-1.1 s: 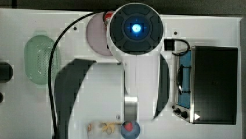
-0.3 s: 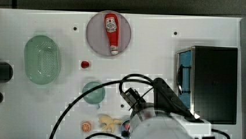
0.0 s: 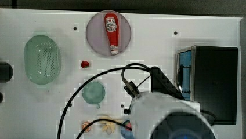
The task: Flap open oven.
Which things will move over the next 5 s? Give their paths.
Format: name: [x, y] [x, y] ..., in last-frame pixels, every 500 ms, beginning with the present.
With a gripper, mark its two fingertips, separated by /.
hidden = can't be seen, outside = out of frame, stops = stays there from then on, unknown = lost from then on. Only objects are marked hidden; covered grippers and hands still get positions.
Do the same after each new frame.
blue oven door with black handle: [184, 79] [184, 79] [184, 79] [184, 79] [184, 79] [184, 79] [184, 79] [182, 79] [173, 79] [166, 78] [164, 78]
gripper: [143, 104]/[137, 96] [151, 101]/[145, 94] [180, 91]/[172, 87] [193, 84]/[186, 82] [194, 86]/[187, 85] [194, 81]/[187, 81] [189, 79]/[182, 79] [182, 78]/[175, 78] [165, 76]/[159, 77] [155, 79]/[150, 80] [148, 81]/[143, 82]

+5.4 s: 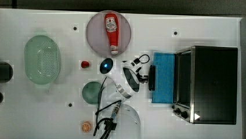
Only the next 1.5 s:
gripper: [146, 81]/[141, 81] [135, 72]/[130, 69] [143, 58]/[138, 54] [144, 71]/[139, 65]

